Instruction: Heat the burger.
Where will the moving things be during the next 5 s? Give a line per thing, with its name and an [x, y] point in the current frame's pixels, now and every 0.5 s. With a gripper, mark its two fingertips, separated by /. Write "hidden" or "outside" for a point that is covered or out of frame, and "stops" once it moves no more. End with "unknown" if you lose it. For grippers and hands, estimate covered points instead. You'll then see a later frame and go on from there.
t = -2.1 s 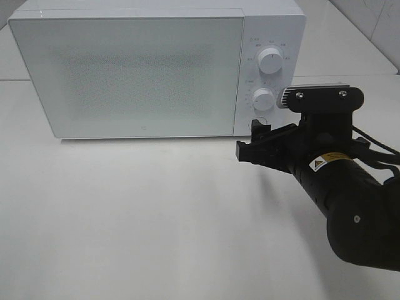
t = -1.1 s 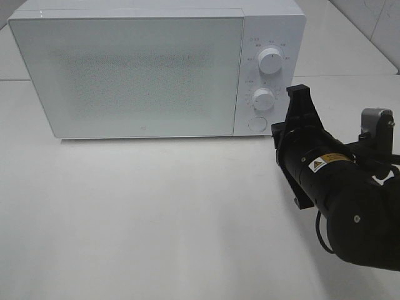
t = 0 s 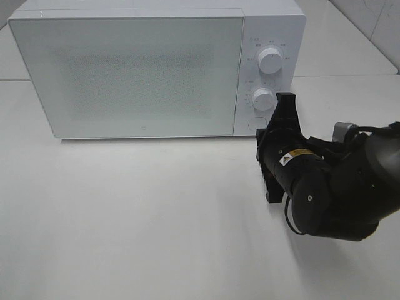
white microwave door: [133, 77] [133, 77] [133, 77] [133, 77] [133, 77] [132, 81] [124, 100] [95, 124] [84, 133] stops
right gripper: [261, 131]/[262, 137] [260, 130]/[261, 135] [259, 128]/[260, 133] [258, 126]/[259, 131] [256, 124]/[256, 128] [254, 121]/[254, 126] [254, 121]/[255, 126] [254, 121]/[255, 126] [254, 122]/[255, 127] [254, 125]/[255, 131] [255, 127]/[253, 140]

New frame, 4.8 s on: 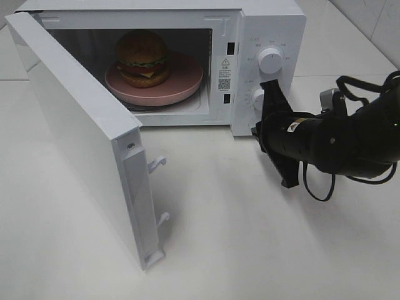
right gripper: [254, 127]/[255, 133] [256, 126]/[249, 151] [273, 148]/[261, 184] [289, 150]/[276, 176] [295, 136]/[286, 165] [295, 120]/[291, 149] [280, 109]/[277, 142] [256, 108]/[254, 141] [216, 95]/[213, 127] [195, 89]/[192, 121] [178, 91]/[176, 122]

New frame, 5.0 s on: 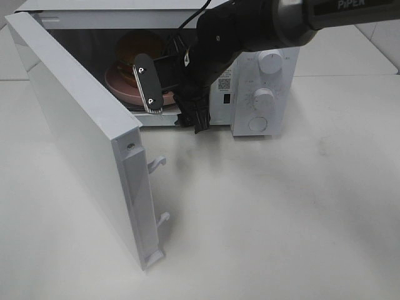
pink plate: [154, 79] [154, 79] [155, 79] [157, 79] [157, 82] [156, 90] [154, 98] [153, 108] [157, 114] [172, 120] [198, 124]
burger: [143, 59] [143, 59] [145, 59] [148, 59] [148, 61] [145, 68] [141, 77] [139, 87] [143, 94] [157, 99] [184, 100]
right gripper: [178, 91]/[176, 122] [170, 90]/[168, 119] [169, 93]/[167, 115] [169, 98]/[167, 110] [170, 101]/[169, 110] [172, 109]/[170, 117] [176, 116]/[175, 124] [180, 125]/[180, 133] [188, 130]/[188, 138] [205, 135]/[205, 143] [230, 142]/[235, 154]

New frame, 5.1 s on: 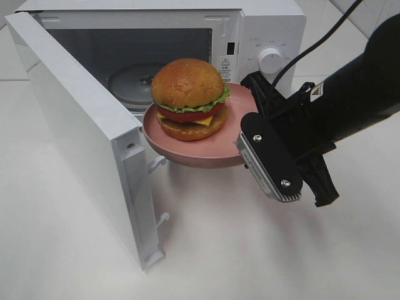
pink plate: [204, 125] [237, 139] [285, 150] [349, 169] [399, 159] hidden hidden hidden hidden [399, 222] [399, 219]
burger: [190, 100] [221, 109] [264, 113] [326, 128] [387, 119] hidden hidden hidden hidden hidden hidden
right gripper: [235, 143]/[241, 157] [271, 175]/[278, 189] [316, 193]/[323, 208] [364, 219]/[371, 236] outside outside outside outside [396, 224]/[389, 231] [389, 231]/[378, 240] [386, 221]/[369, 228]

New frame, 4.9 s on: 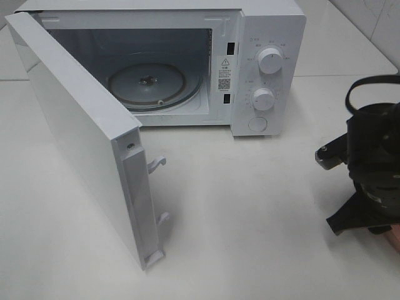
right gripper: [388, 223]/[373, 231] [379, 214]/[354, 217] [391, 209]/[361, 210] outside outside outside outside outside outside outside outside

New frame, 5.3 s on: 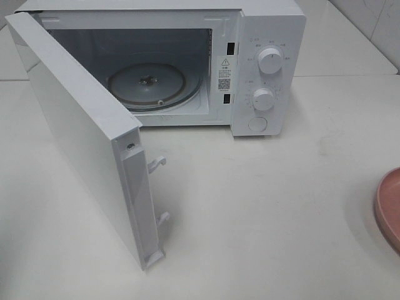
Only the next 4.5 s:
white microwave door: [84, 133] [84, 133] [84, 133] [84, 133] [101, 124] [120, 109] [129, 93] [132, 82] [133, 79] [133, 77]
left gripper: outside outside outside [34, 109]/[38, 116] [74, 105]/[78, 111] [126, 90]/[131, 95] [161, 72]/[165, 77] [189, 63]/[194, 65] [206, 62]/[212, 64] [208, 62]/[214, 64]

